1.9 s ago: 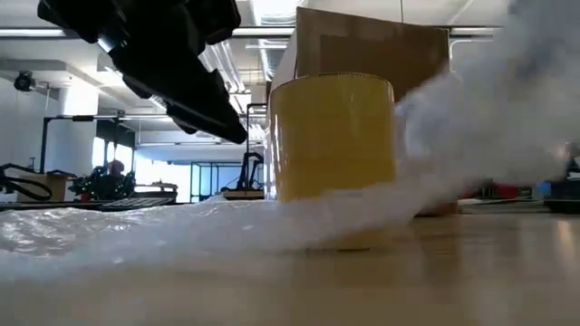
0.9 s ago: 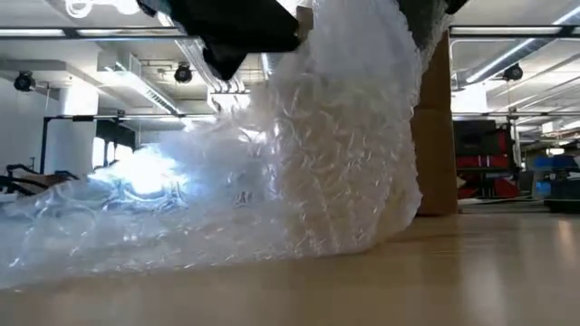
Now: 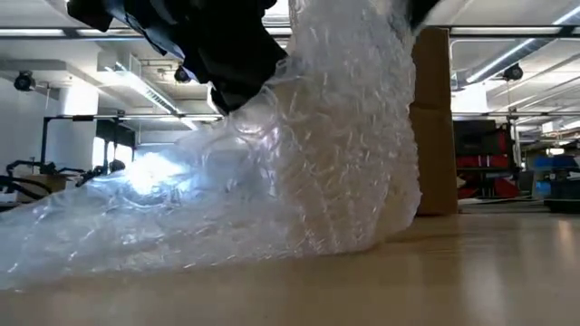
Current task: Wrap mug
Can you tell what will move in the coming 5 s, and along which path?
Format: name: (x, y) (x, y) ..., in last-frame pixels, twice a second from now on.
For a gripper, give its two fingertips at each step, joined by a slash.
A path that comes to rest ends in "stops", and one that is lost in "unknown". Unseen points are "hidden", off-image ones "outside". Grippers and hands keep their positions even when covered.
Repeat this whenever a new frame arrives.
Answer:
yellow mug: (333, 162) (333, 162) (333, 162) (333, 162) (333, 162) (337, 161) (342, 160) (343, 160) (344, 159) (342, 159) (339, 159)
clear bubble wrap sheet: (254, 172) (249, 172) (266, 177) (257, 177) (253, 178) (247, 176) (235, 167) (221, 155) (207, 143) (222, 137) (245, 132)
left gripper: (293, 62)/(232, 118) (289, 69)/(231, 118) (308, 27)/(231, 91) (298, 61)/(233, 111) (286, 79)/(235, 118) (248, 70)/(201, 94) (210, 64)/(167, 78) (183, 67)/(149, 77) (155, 70)/(131, 77) (185, 71)/(161, 81) (229, 72)/(203, 86)
right gripper: (397, 34)/(407, 36) (371, 32)/(381, 34) (392, 68)/(404, 70) (364, 55)/(376, 57) (367, 62)/(378, 64) (370, 85)/(385, 88) (366, 96)/(382, 99) (364, 98)/(380, 100) (363, 99)/(379, 101) (360, 96)/(376, 98) (357, 91)/(373, 93)

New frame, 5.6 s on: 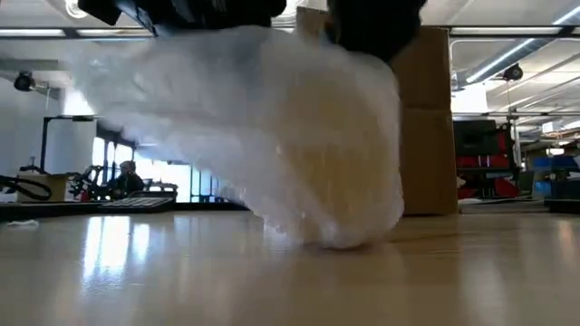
yellow mug: (335, 158) (340, 159) (346, 159) (351, 159) (350, 159) (351, 158) (354, 159) (355, 160) (361, 160) stops
clear bubble wrap sheet: (272, 127) (286, 127) (300, 128) (314, 129) (301, 123) (301, 127) (332, 132) (332, 132) (355, 144) (361, 147) (361, 146)
left gripper: (283, 72)/(254, 92) (297, 69)/(267, 87) (311, 65)/(281, 82) (324, 62)/(295, 77) (299, 65)/(263, 86) (204, 104)/(143, 143) (299, 81)/(229, 129) (299, 89)/(227, 134) (281, 41)/(205, 102) (292, 59)/(207, 104) (299, 78)/(212, 115)
right gripper: (353, 86)/(370, 87) (347, 78)/(363, 78) (341, 70)/(356, 69) (335, 62)/(350, 60) (353, 86)/(369, 87) (360, 98)/(375, 100) (359, 91)/(374, 92) (326, 60)/(340, 69) (357, 92)/(375, 95) (367, 101)/(385, 103) (367, 104)/(385, 106)

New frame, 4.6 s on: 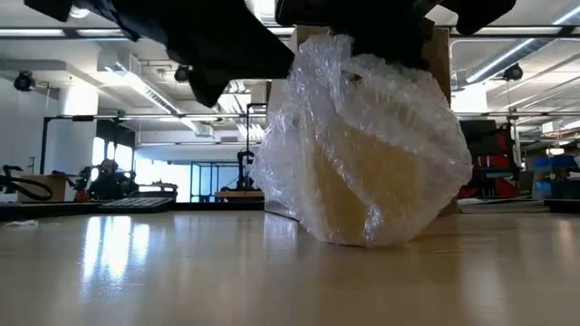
clear bubble wrap sheet: (361, 147) (361, 146) (362, 145) (364, 142) (364, 141) (370, 141) (368, 142) (364, 142) (364, 141) (366, 140) (374, 136)
left gripper: (296, 66)/(208, 106) (300, 81)/(213, 117) (303, 97)/(217, 129) (302, 97)/(217, 129) (302, 97)/(217, 129) (307, 90)/(218, 127) (303, 60)/(217, 113) (298, 43)/(215, 105) (297, 43)/(215, 105) (293, 59)/(209, 103) (302, 78)/(218, 106)
right gripper: (367, 101)/(385, 103) (367, 105)/(385, 107) (367, 109)/(385, 110) (359, 54)/(370, 57) (376, 50)/(388, 53) (389, 87)/(405, 90) (383, 100)/(402, 103) (363, 96)/(399, 98) (334, 93)/(399, 95) (320, 99)/(400, 103) (322, 94)/(402, 101)

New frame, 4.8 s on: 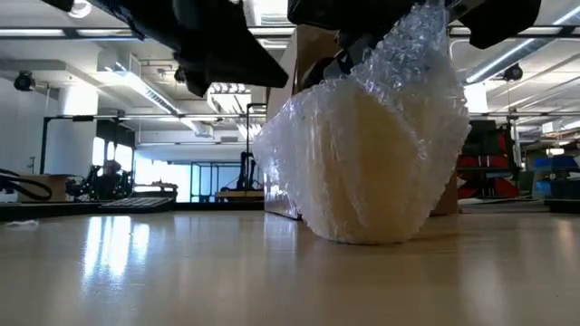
yellow mug: (370, 161) (377, 158) (382, 158) (385, 158) (387, 159) (389, 159) (391, 160) (393, 160) (398, 161) stops
clear bubble wrap sheet: (369, 138) (382, 134) (388, 133) (391, 133) (391, 135) (391, 137) (396, 137) (402, 137) (408, 140) (411, 142) (403, 149)
left gripper: (287, 81)/(201, 97) (325, 74)/(243, 120) (326, 85)/(242, 130) (327, 89)/(241, 134) stops
right gripper: (313, 95)/(399, 101) (335, 92)/(408, 100) (340, 78)/(385, 83) (346, 79)/(379, 83) (351, 89)/(384, 92) (357, 99)/(389, 102) (346, 87)/(377, 96) (338, 66)/(367, 81) (360, 34)/(379, 43) (371, 18)/(388, 35) (360, 98)/(412, 143)

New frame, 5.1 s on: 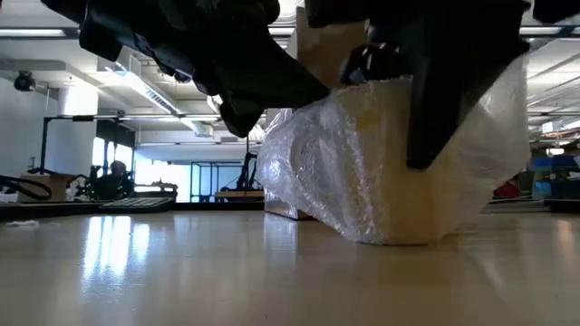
yellow mug: (401, 161) (410, 68) hidden hidden hidden hidden hidden hidden hidden hidden hidden
clear bubble wrap sheet: (401, 151) (401, 65) hidden hidden hidden hidden hidden hidden hidden hidden hidden
left gripper: (329, 91)/(241, 137) (273, 4)/(211, 72) (226, 47)/(173, 83) (207, 73)/(156, 97) (208, 78)/(155, 104) (207, 63)/(155, 94) (193, 11)/(150, 60) (174, 37)/(131, 81) (165, 60)/(120, 101) (163, 81)/(114, 120) (153, 82)/(109, 127)
right gripper: (358, 118)/(418, 168) (373, 32)/(432, 64) outside (352, 95)/(376, 95) (348, 103)/(377, 103) (340, 69)/(382, 73) (368, 3)/(395, 27) (411, 7)/(443, 48) (434, 26)/(468, 75) (444, 56)/(479, 106) (449, 79)/(486, 127)

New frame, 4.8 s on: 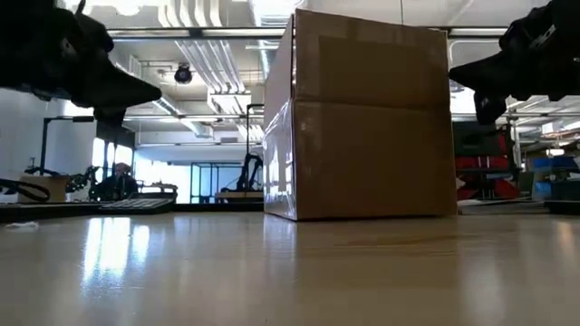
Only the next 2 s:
left gripper: (161, 93)/(111, 131) (140, 64)/(107, 120) (140, 73)/(109, 126) (142, 83)/(109, 132) (145, 103)/(109, 141)
right gripper: (449, 74)/(485, 124) (449, 86)/(488, 132) stops

